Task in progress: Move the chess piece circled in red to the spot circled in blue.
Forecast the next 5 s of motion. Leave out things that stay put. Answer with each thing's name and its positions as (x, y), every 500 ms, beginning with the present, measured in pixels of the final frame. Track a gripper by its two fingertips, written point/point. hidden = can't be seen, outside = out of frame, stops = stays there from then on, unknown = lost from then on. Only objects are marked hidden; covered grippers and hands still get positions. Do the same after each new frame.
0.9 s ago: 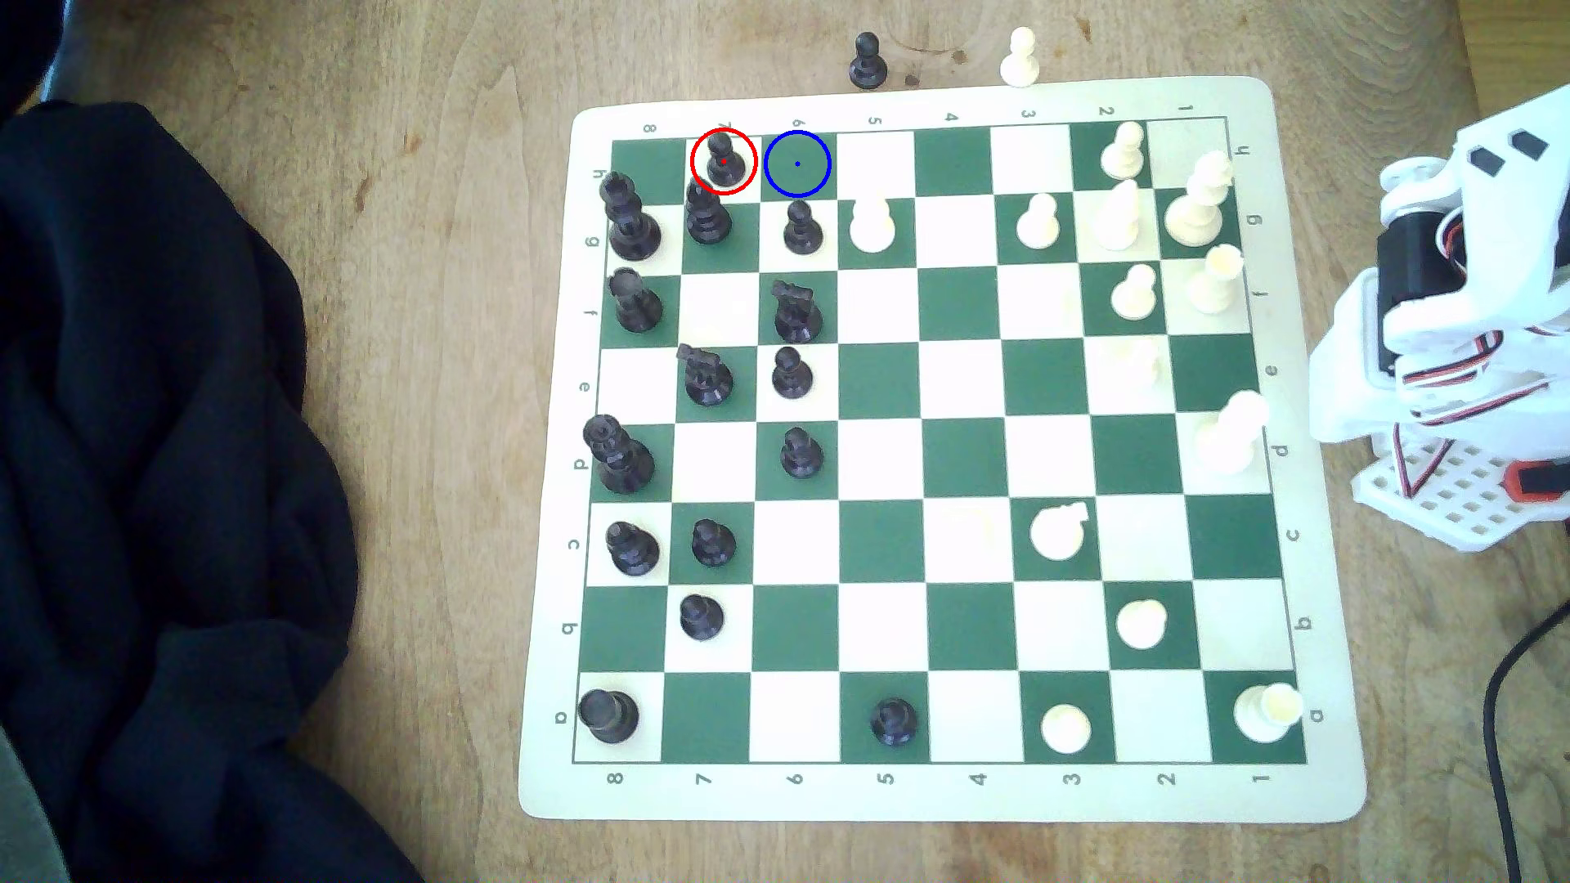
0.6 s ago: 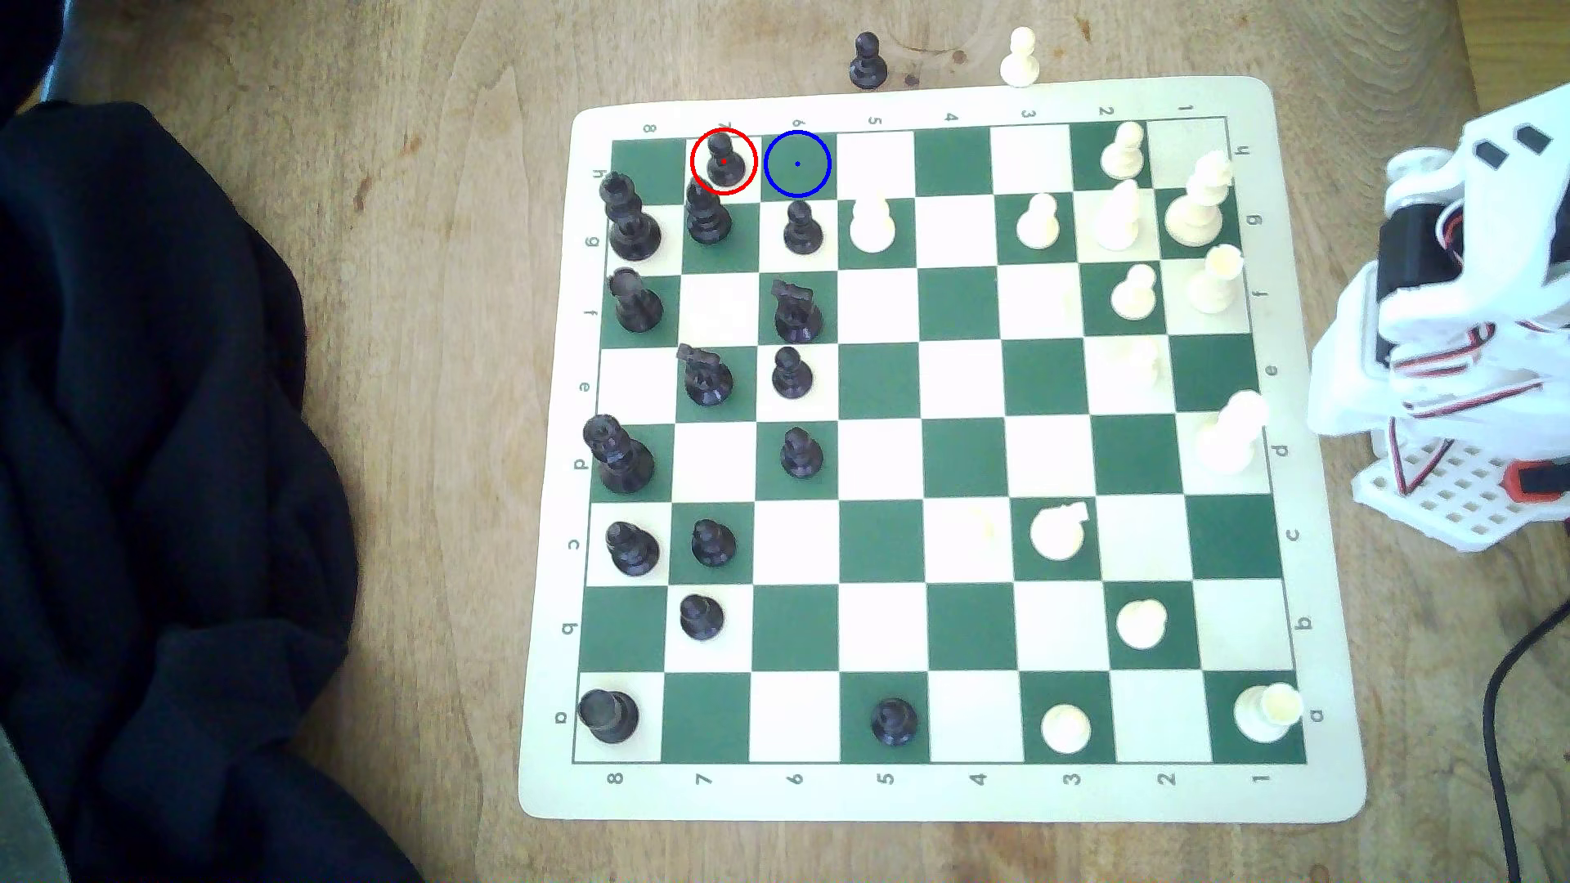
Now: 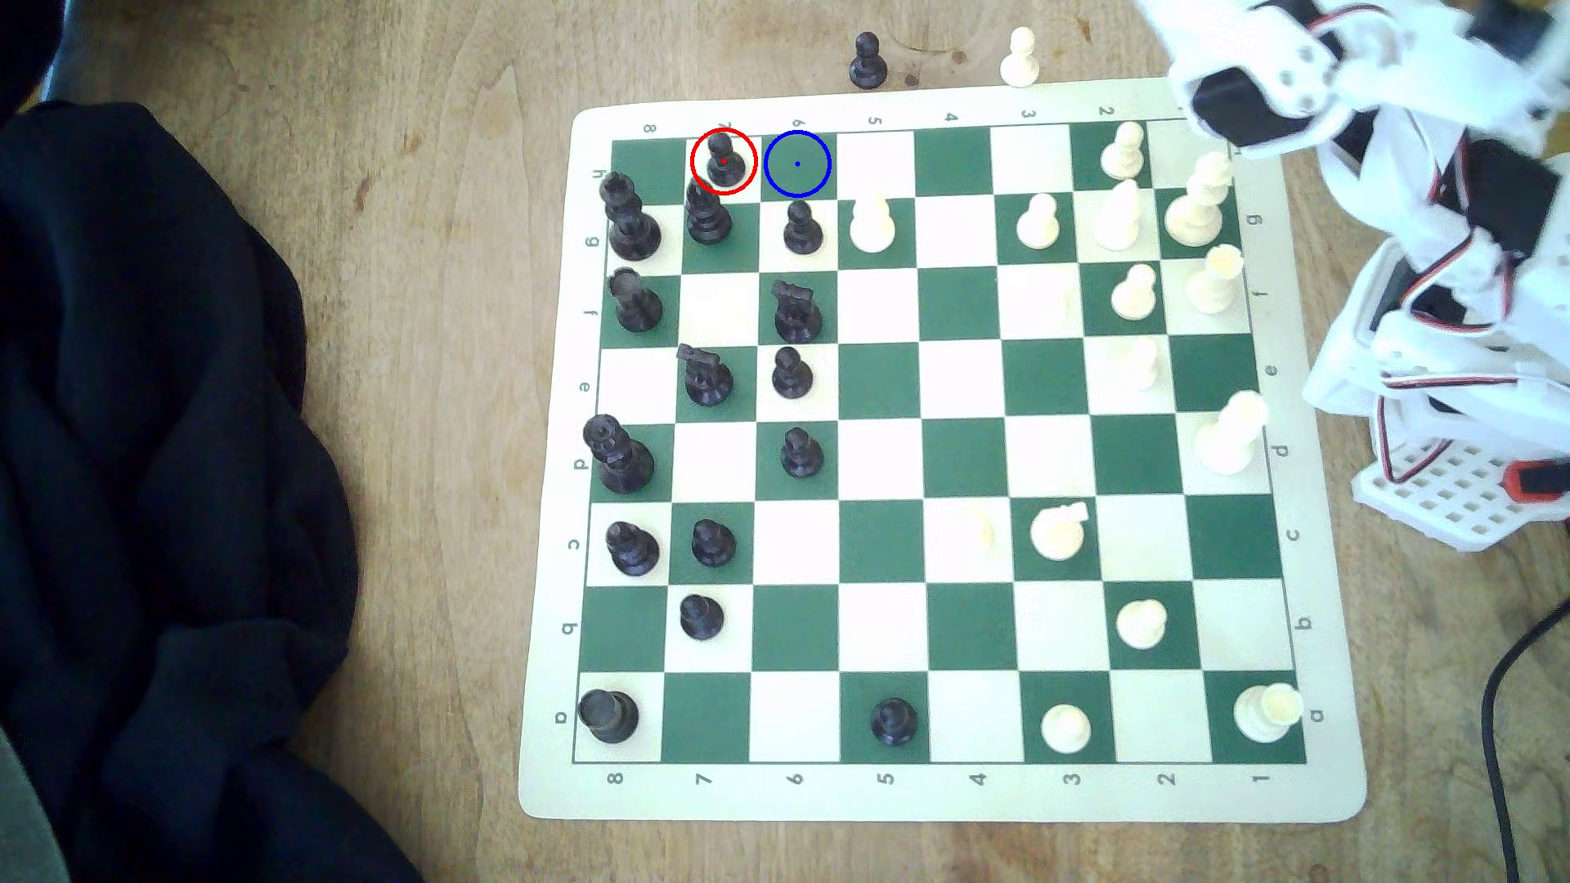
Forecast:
gripper: outside (946, 99)/(947, 93) (840, 71)/(848, 55) (739, 125)/(752, 102) (720, 137)/(735, 113) (707, 140)/(722, 116) (709, 147)/(724, 123) (702, 157)/(717, 133) (698, 164)/(707, 150) (672, 131)/(679, 121) (727, 128)/(734, 117)

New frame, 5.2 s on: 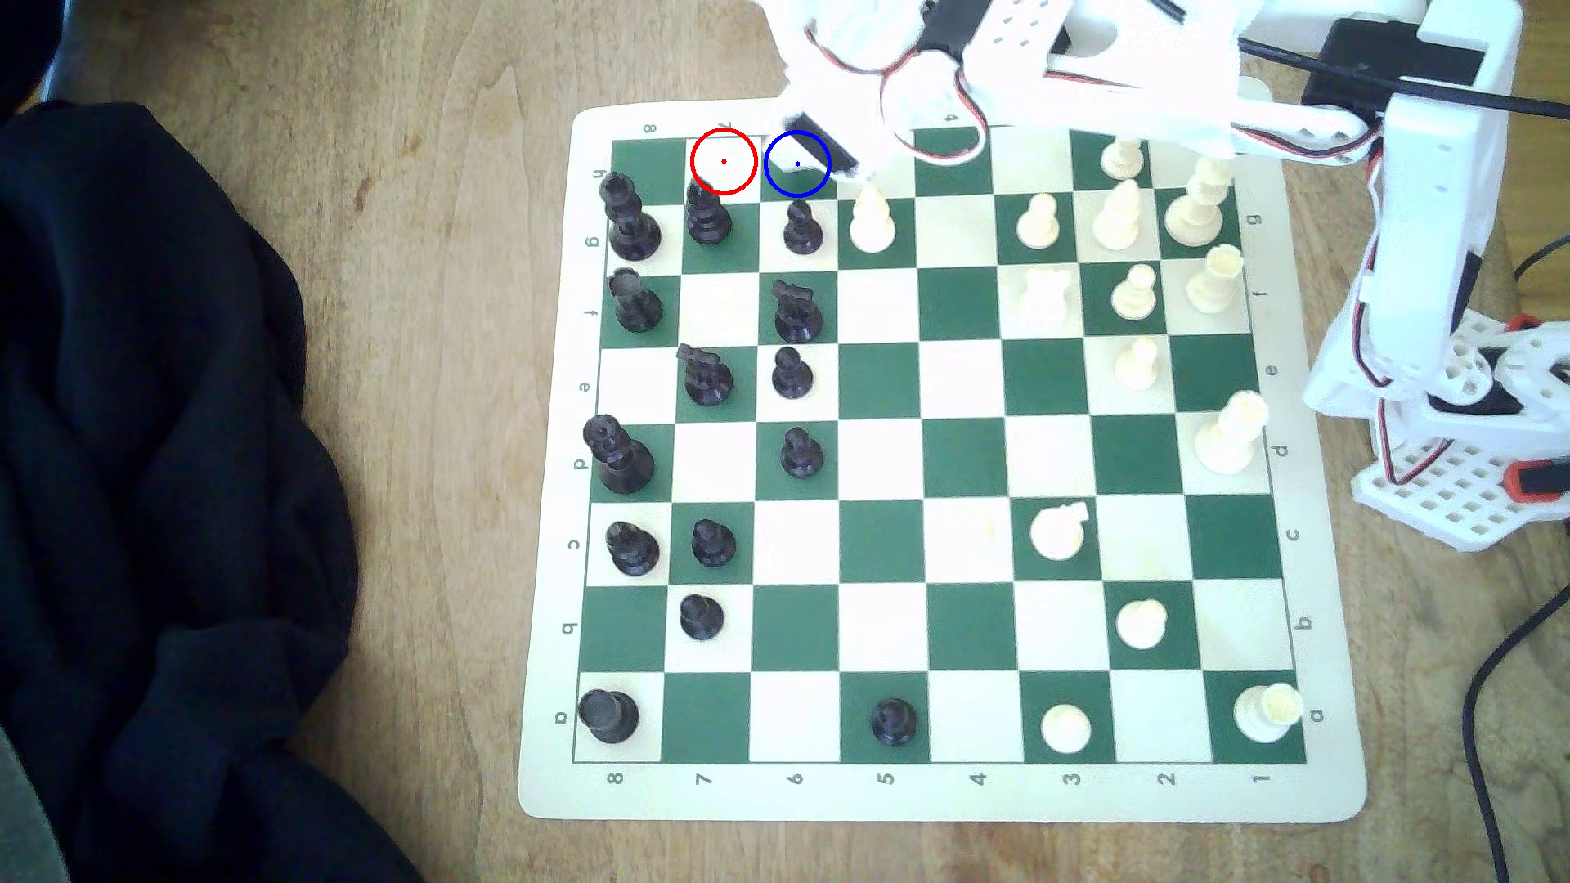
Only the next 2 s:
gripper: (762, 152)/(767, 141) (768, 150)/(774, 139) (769, 156)/(774, 145) (768, 162)/(777, 143) (805, 166)/(822, 135)

